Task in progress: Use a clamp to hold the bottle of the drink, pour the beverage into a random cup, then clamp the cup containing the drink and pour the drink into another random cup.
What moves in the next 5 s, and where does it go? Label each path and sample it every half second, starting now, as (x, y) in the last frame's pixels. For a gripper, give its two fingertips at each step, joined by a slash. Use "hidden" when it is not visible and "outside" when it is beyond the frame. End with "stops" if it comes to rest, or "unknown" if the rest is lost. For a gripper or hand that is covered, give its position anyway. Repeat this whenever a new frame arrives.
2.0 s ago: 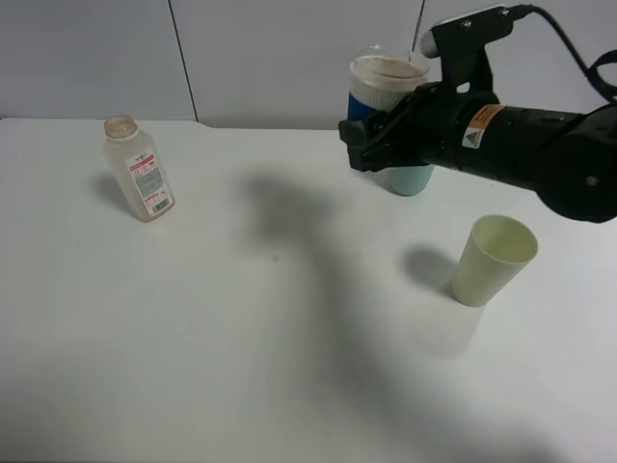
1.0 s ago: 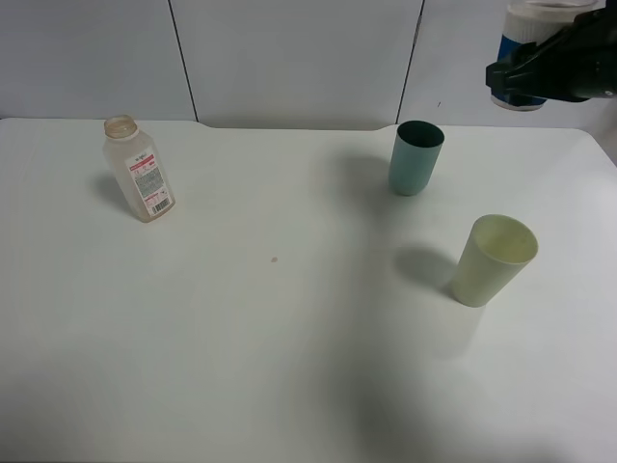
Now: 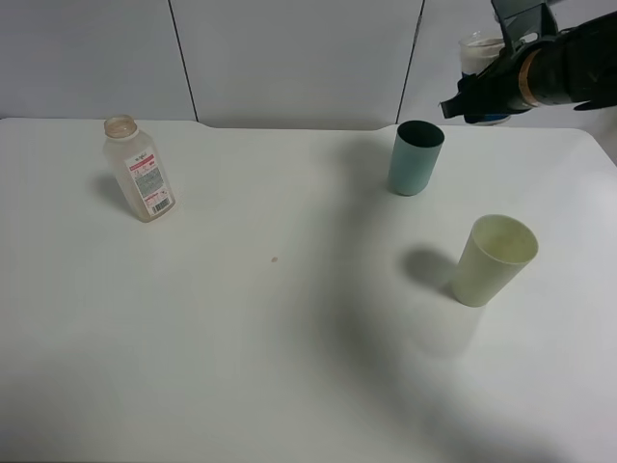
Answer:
black robot gripper: (462, 86)/(510, 91) (465, 89)/(511, 87) (467, 93)/(512, 83) (470, 95)/(510, 79) (477, 95)/(511, 75) (482, 94)/(512, 71) (486, 94)/(513, 68) (489, 93)/(513, 66) (494, 92)/(514, 63) (499, 90)/(515, 60) (501, 88)/(513, 60)

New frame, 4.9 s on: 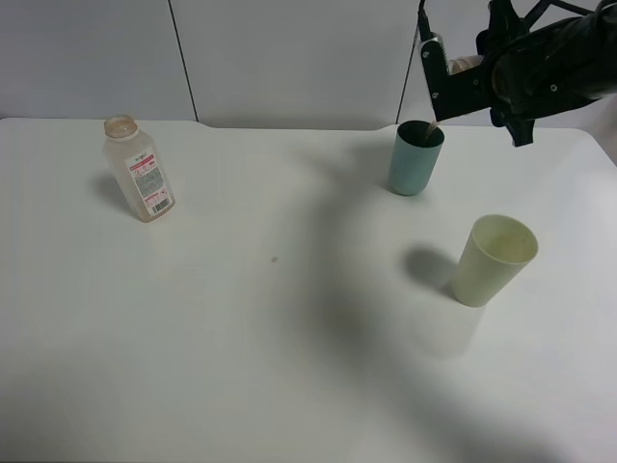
clear cup with blue sleeve: (494, 75) (492, 73) (452, 67) (382, 59) (312, 50) (275, 72) (267, 121) (260, 170) (257, 193) (256, 198) (255, 201)
black robot gripper: (505, 89)/(513, 58) (481, 87)/(516, 72) (429, 84)/(476, 77) (356, 82)/(404, 74) (282, 79)/(332, 71) (245, 102)/(293, 92) (241, 149)/(284, 135) (237, 195)/(276, 179) (236, 216)/(274, 199) (234, 221)/(275, 203) (235, 192)/(276, 174)

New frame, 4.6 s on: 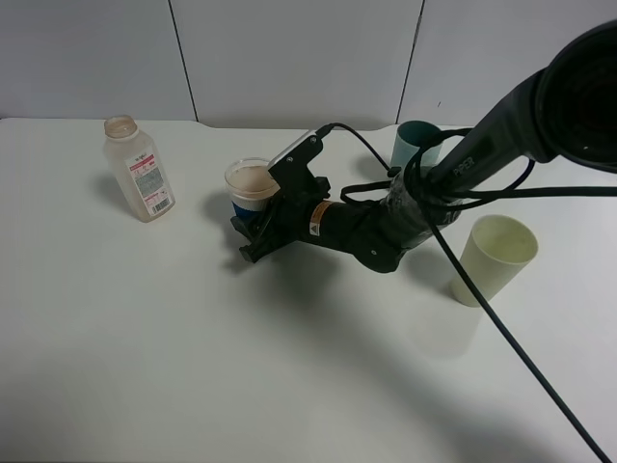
black robot gripper: (233, 222)/(275, 204) (236, 180)/(276, 163) (239, 138)/(278, 122) (304, 69)/(340, 53) outside outside outside outside outside outside outside

